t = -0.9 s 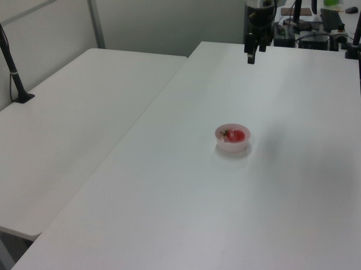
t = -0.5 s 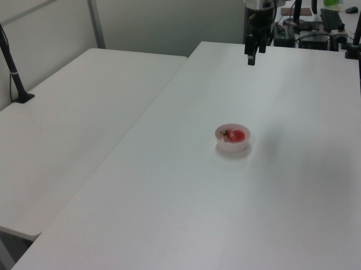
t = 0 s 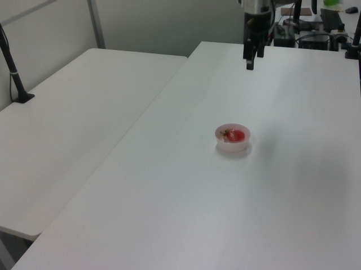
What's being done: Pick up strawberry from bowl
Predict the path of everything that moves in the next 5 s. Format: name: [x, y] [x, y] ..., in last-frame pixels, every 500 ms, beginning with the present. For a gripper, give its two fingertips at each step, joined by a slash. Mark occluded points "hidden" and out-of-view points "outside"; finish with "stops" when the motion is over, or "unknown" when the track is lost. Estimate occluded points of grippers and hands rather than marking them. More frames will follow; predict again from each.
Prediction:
gripper: [260, 58]/[250, 70] [247, 92]/[239, 103] [234, 125]/[227, 135] [232, 134]/[225, 144] [232, 135]/[225, 145] [231, 140]/[227, 146] [229, 138]/[226, 143] [231, 125]/[224, 136] [236, 119]/[227, 135] [239, 126]/[231, 139] [239, 129]/[232, 142]

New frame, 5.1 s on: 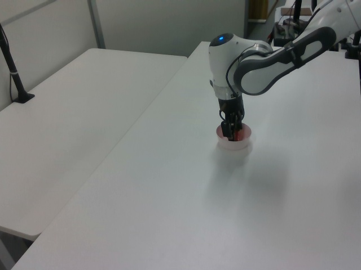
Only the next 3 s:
red strawberry: [235, 134] [235, 133] [233, 115] [243, 97] [253, 94] [251, 103] [249, 104]
gripper: [239, 130]/[232, 142] [235, 137]/[231, 143] [231, 128]/[228, 133] [242, 97]/[238, 102] [252, 96]/[249, 102] [248, 79]/[239, 92] [263, 53]/[255, 64]

